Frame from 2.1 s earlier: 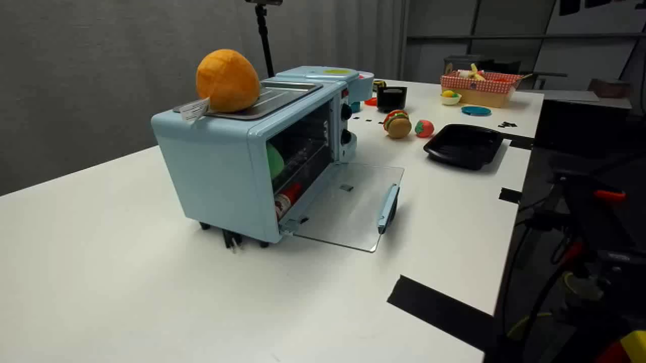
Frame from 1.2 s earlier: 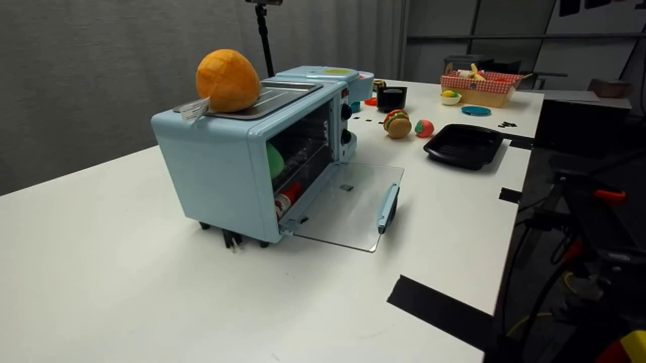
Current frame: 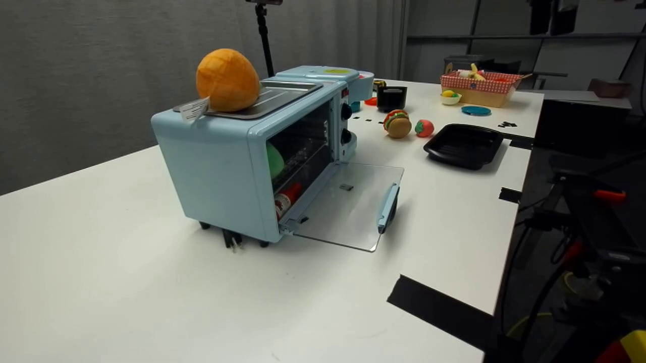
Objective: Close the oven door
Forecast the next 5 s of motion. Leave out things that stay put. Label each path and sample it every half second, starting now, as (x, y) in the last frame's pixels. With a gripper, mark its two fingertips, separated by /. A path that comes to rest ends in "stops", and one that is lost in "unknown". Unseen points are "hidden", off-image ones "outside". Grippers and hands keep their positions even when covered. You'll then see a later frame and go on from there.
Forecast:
gripper: (538, 33)/(559, 34) (499, 71)/(511, 80) (464, 99)/(465, 111) (450, 113)/(446, 126) (450, 114)/(447, 126) (458, 139)/(458, 155) (461, 163)/(463, 184) (461, 180)/(458, 202) (443, 188)/(436, 210) (433, 195)/(425, 218) (416, 193)/(405, 215)

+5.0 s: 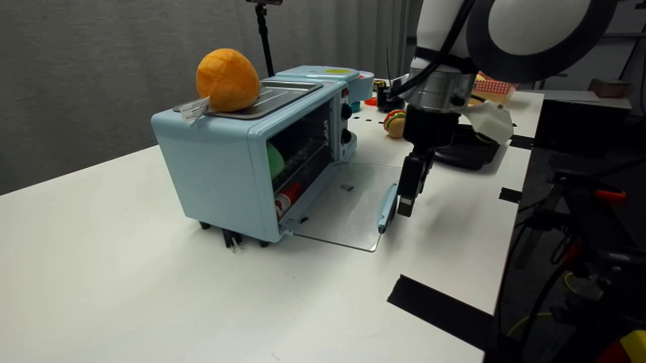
glass oven door with handle: (345, 206) (345, 206) (345, 204) (345, 197) (338, 181) (321, 167) (305, 160) stops
gripper: (416, 193)/(405, 215) (409, 195)/(399, 217) (406, 192)/(398, 215) (406, 180)/(398, 203) (400, 154)/(390, 173) (383, 122)/(370, 137) (355, 96)/(336, 106) (342, 81)/(321, 89) (335, 72)/(313, 78) stops

